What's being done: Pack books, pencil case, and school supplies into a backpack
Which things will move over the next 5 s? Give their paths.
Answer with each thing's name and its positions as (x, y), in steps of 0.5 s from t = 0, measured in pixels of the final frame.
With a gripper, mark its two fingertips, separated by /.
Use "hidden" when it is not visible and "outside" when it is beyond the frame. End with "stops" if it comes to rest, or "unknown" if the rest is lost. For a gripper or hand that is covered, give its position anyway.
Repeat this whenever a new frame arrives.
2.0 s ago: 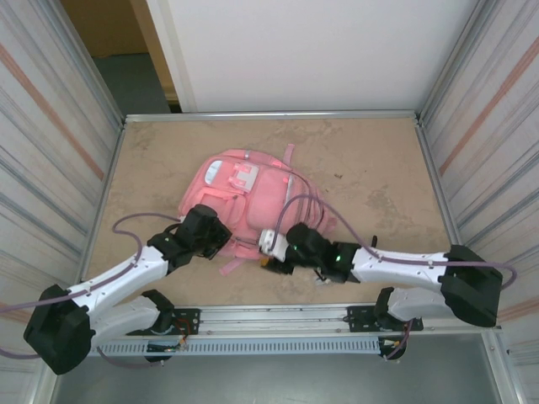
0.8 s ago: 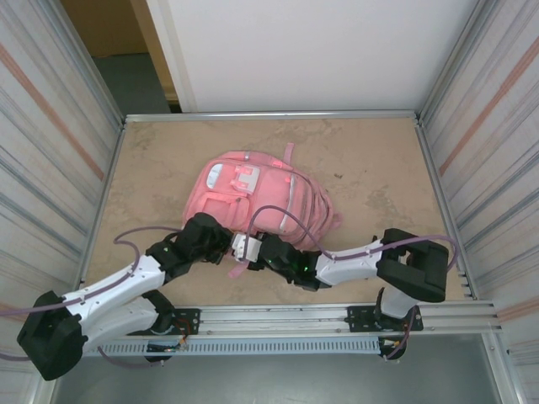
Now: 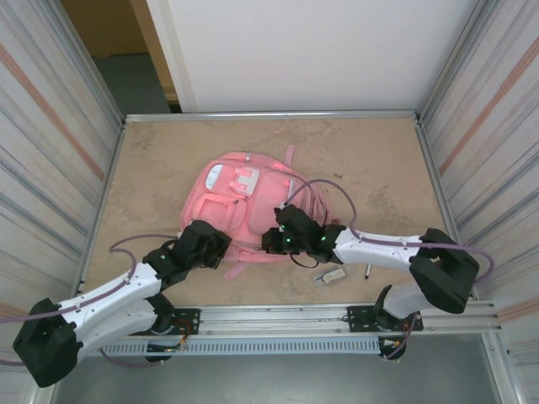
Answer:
pink backpack: (254, 207) (242, 203) (238, 200) (245, 199) (243, 202) (243, 205) (237, 207) (245, 199) (250, 196) (248, 198) (244, 201)
robot's left gripper: (230, 238)/(230, 237) (214, 230)/(214, 230) (204, 218)/(204, 217) (197, 204)/(205, 192) (211, 241)/(219, 230) (210, 232)/(210, 231) (197, 227)/(197, 227) (187, 186)/(193, 177) (200, 231)/(208, 222) (212, 225)/(213, 224) (203, 223)/(203, 223)
robot's right gripper: (263, 242)/(263, 242) (294, 233)/(295, 233) (279, 230)/(280, 230) (245, 231)/(246, 230) (231, 234)/(231, 234) (236, 242)/(236, 242) (283, 226)/(284, 226) (251, 225)/(252, 225) (233, 229)/(233, 229) (225, 236)/(225, 236) (266, 227)/(266, 227)

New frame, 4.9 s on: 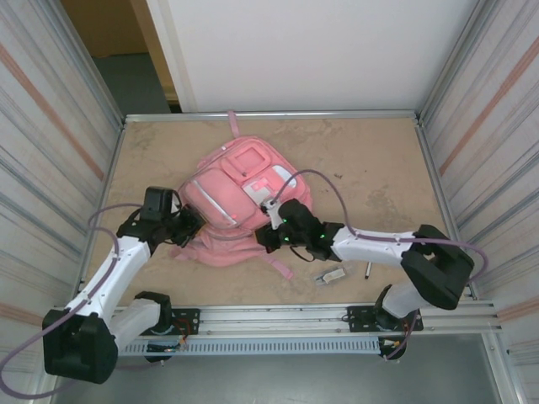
robot's left gripper: (204, 222)/(204, 222) (208, 225)/(209, 224) (204, 235)/(211, 226) (200, 227)/(208, 217) (195, 219)/(203, 208) (204, 219)/(212, 208) (209, 212)/(209, 212) (211, 212)/(211, 212) (211, 220)/(218, 211) (235, 244)/(245, 241) (238, 248)/(249, 247)
robot's right gripper: (255, 232)/(255, 231) (278, 217)/(280, 216) (281, 206)/(304, 196) (283, 203)/(308, 193) (263, 233)/(278, 219) (251, 239)/(262, 226) (246, 237)/(247, 236) (231, 249)/(233, 248) (235, 243)/(245, 235) (274, 207)/(288, 199) (275, 206)/(289, 199)

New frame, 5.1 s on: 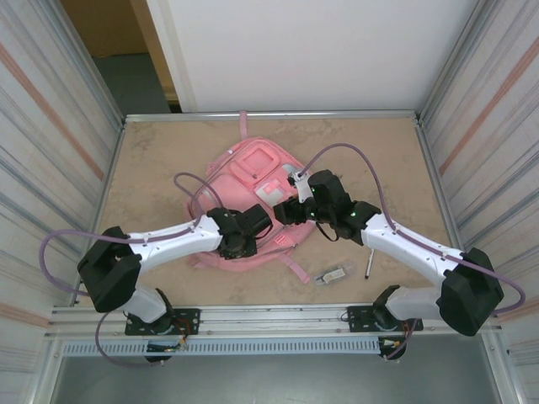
pink backpack: (254, 204) (256, 205) (258, 205) (260, 205) (264, 210) (277, 212) (282, 212) (277, 207) (274, 202) (269, 202) (265, 203)
small clear stationery case: (334, 274) (334, 274) (334, 274) (334, 274) (334, 274) (345, 273) (354, 271) stops
robot's left gripper: (238, 249)/(247, 248) (250, 247)/(250, 247) (259, 241)/(259, 241) (235, 237)/(235, 237) (234, 236)/(234, 236) (282, 243)/(282, 243) (303, 245)/(303, 245) (260, 231)/(260, 231) (239, 217)/(239, 217) (216, 204)/(234, 209) (200, 222)/(223, 228)
robot's right gripper: (275, 206)/(289, 199) (272, 209)/(286, 207) (261, 214)/(273, 220) (272, 214)/(273, 215) (280, 208)/(295, 211) (312, 225)/(330, 236) (318, 232)/(322, 236) (306, 217)/(306, 217) (296, 214)/(296, 214) (288, 212)/(288, 212) (265, 218)/(265, 218)

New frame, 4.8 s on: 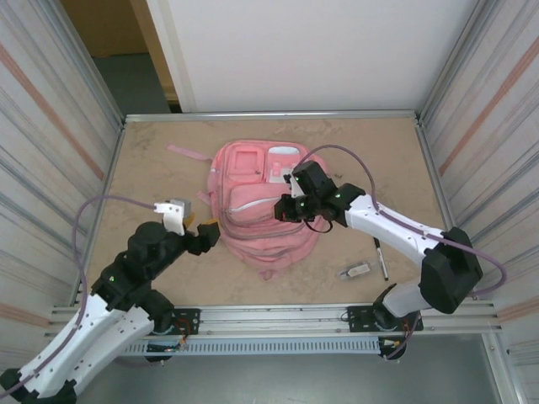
pink backpack: (266, 205) (264, 201) (264, 200) (258, 207) (248, 215) stops
robot's left gripper: (196, 213)/(218, 219) (202, 218)/(228, 218) (220, 202)/(237, 197) (246, 233)/(260, 233) (220, 228)/(238, 228) (244, 216)/(269, 237) (238, 222)/(262, 245) (253, 225)/(264, 249) (260, 228)/(260, 229) (264, 228)/(264, 228) (259, 216)/(259, 217)
robot's right gripper: (275, 213)/(275, 213) (255, 223)/(261, 222) (288, 197)/(300, 199) (282, 194)/(291, 195) (276, 191)/(287, 191) (328, 187)/(359, 192) (310, 212)/(333, 215) (331, 216)/(359, 223) (347, 236)/(376, 251) (347, 261)/(367, 280) (347, 263)/(359, 277)

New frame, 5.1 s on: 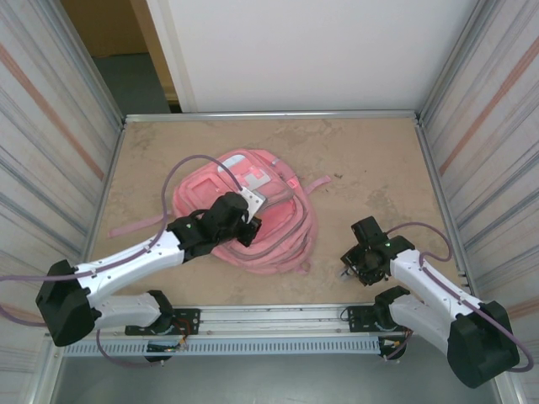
small clear stationery case: (357, 268) (345, 258) (302, 237) (287, 225) (274, 216) (272, 215) (270, 213) (271, 212) (269, 205) (262, 203) hidden
robot's left gripper: (258, 216)/(258, 216) (257, 215)/(257, 215) (256, 211)/(256, 211) (257, 210)/(258, 210) (258, 210)/(259, 210) (261, 209)/(261, 209) (259, 203)/(259, 203) (257, 201)/(257, 201) (259, 202)/(259, 202) (260, 201)/(260, 201) (277, 209)/(277, 210)
robot's right gripper: (347, 263)/(357, 275) (339, 252)/(349, 262) (298, 230)/(309, 239) (265, 212)/(279, 224) (291, 205)/(305, 214) (279, 210)/(287, 212) (261, 200)/(268, 202) (282, 213)/(288, 212) (269, 215)/(275, 212) (261, 205)/(271, 202) (347, 195)/(374, 203)

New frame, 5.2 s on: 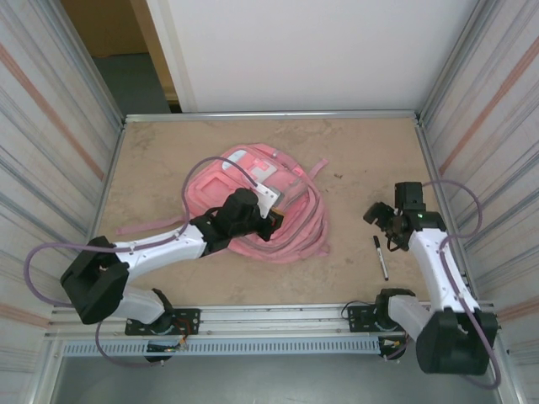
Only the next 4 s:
white marker with black cap: (381, 258) (378, 258) (368, 253) (320, 232) (280, 214) (273, 209) hidden hidden hidden
robot's left gripper: (284, 214)/(285, 214) (278, 211)/(278, 211) (271, 211)/(272, 211) (255, 207)/(255, 207) (258, 205)/(258, 205) (262, 205)/(262, 205) (227, 207)/(243, 207) (225, 228)/(241, 221) (236, 219)/(236, 219)
robot's right gripper: (372, 217)/(396, 235) (370, 247)/(382, 257) (370, 250)/(372, 252) (320, 219)/(321, 219) (283, 210)/(284, 211) (284, 198)/(293, 210) (302, 210)/(319, 212) (276, 228)/(293, 225) (277, 227)/(289, 225)

